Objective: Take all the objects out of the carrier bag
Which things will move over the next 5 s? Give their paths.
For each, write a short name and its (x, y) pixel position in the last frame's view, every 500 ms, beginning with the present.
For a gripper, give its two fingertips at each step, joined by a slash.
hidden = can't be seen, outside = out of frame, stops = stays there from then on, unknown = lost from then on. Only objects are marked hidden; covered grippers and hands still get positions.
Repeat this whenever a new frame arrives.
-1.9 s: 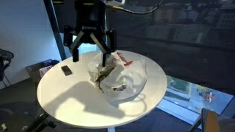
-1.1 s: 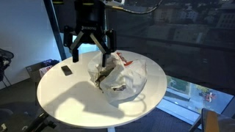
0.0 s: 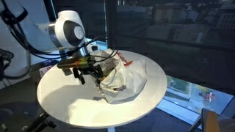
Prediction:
white plastic carrier bag: (118, 77) (118, 77) (119, 77) (119, 77) (119, 77) (115, 78) (113, 79) stops
brown teddy bear: (103, 80) (103, 80) hidden hidden hidden hidden (77, 84) (50, 82) (48, 83) (45, 84) (45, 84)
purple checkered cloth: (116, 86) (116, 86) (117, 87) (116, 87) (115, 88) (104, 90) (92, 91) (81, 89) (82, 89) stops
red plush radish with green leaves: (108, 74) hidden hidden hidden hidden hidden (103, 77) hidden hidden hidden hidden
gripper: (99, 83)/(84, 84) (113, 76)/(100, 80) (118, 89)/(107, 91) (118, 88)/(114, 89) (113, 89)/(111, 90) (92, 99)/(90, 99) (77, 90)/(74, 90) (52, 89)/(49, 89) (58, 81)/(50, 82) (81, 73)/(67, 76) (100, 77)/(86, 79)

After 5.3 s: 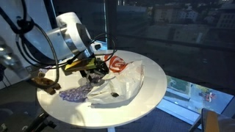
purple checkered cloth: (83, 89) (87, 88) (88, 87) (87, 86) (84, 81) (78, 76) (74, 67) (66, 66) (67, 73) (68, 76) (68, 76)
black bowl: (106, 89) (107, 89) (107, 89) (106, 89) (102, 90) (95, 91) stops
gripper: (106, 79)/(92, 81) (108, 86)/(100, 87) (104, 84)/(103, 84) (101, 75)/(100, 75) (85, 77)/(83, 77) (76, 59)/(74, 59) (65, 39)/(63, 40) (53, 43)/(51, 44) (57, 47)/(53, 49) (69, 54)/(58, 58) (87, 67)/(74, 72)

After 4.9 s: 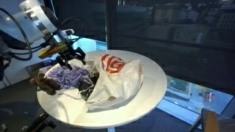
brown teddy bear: (45, 84) (45, 84) (45, 84) (45, 84) (45, 84) (45, 84) (44, 83) (42, 82) (40, 82) stops
black bowl: (94, 90) (94, 90) (94, 90) (94, 90) (89, 92) (82, 93) (72, 91) (63, 87) (60, 85) stops
gripper: (85, 64)/(72, 70) (93, 86)/(78, 88) (91, 96)/(76, 96) (88, 96)/(73, 97) (82, 99)/(74, 100) (74, 98)/(71, 98) (61, 93)/(58, 93) (51, 85)/(48, 86) (49, 86)/(47, 87) (49, 85)/(47, 86) (61, 75)/(51, 78)

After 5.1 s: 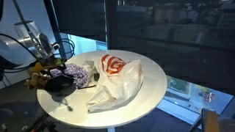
white plastic carrier bag: (114, 82) (114, 82) (114, 82) (115, 82) (117, 82) (120, 81) stops
red plush radish with green leaves: (101, 77) (101, 77) (101, 77) (102, 78) (104, 78) (108, 78) (110, 77) (108, 76) (104, 75) (86, 72) (64, 76)
dark-framed glasses: (93, 85) (93, 85) (93, 85) (93, 85) (94, 85) (99, 84) (102, 83) stops
gripper: (63, 73)/(52, 77) (80, 65)/(67, 69) (96, 72)/(84, 73) (105, 77)/(95, 76) (109, 78)/(99, 76) (115, 79)/(108, 78) (116, 74)/(114, 74) (113, 74)/(112, 74) (106, 74)/(105, 74) (84, 73)/(83, 73) (60, 77)/(58, 77)

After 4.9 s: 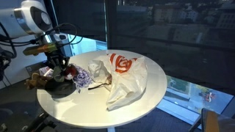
red plush radish with green leaves: (66, 73) (58, 84) stops
dark-framed glasses: (102, 84) (102, 84) (102, 84) (102, 84) (102, 84) (102, 84) (102, 84) (102, 84) (102, 84) (100, 85) (92, 86)
gripper: (65, 75)/(63, 75) (56, 82)/(50, 83) (68, 75)/(54, 77) (90, 70)/(78, 70) (102, 78)/(92, 74) (109, 81)/(101, 74) (114, 84)/(108, 76) (118, 86)/(111, 79) (116, 85)/(113, 81) (113, 80)/(111, 78) (105, 80)/(102, 79)

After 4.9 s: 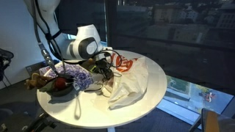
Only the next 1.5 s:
dark-framed glasses: (97, 86) (79, 88) (57, 89) (40, 92)
gripper: (109, 80)/(106, 78) (87, 79)/(84, 78) (58, 73)/(54, 72) (36, 85)/(27, 85)

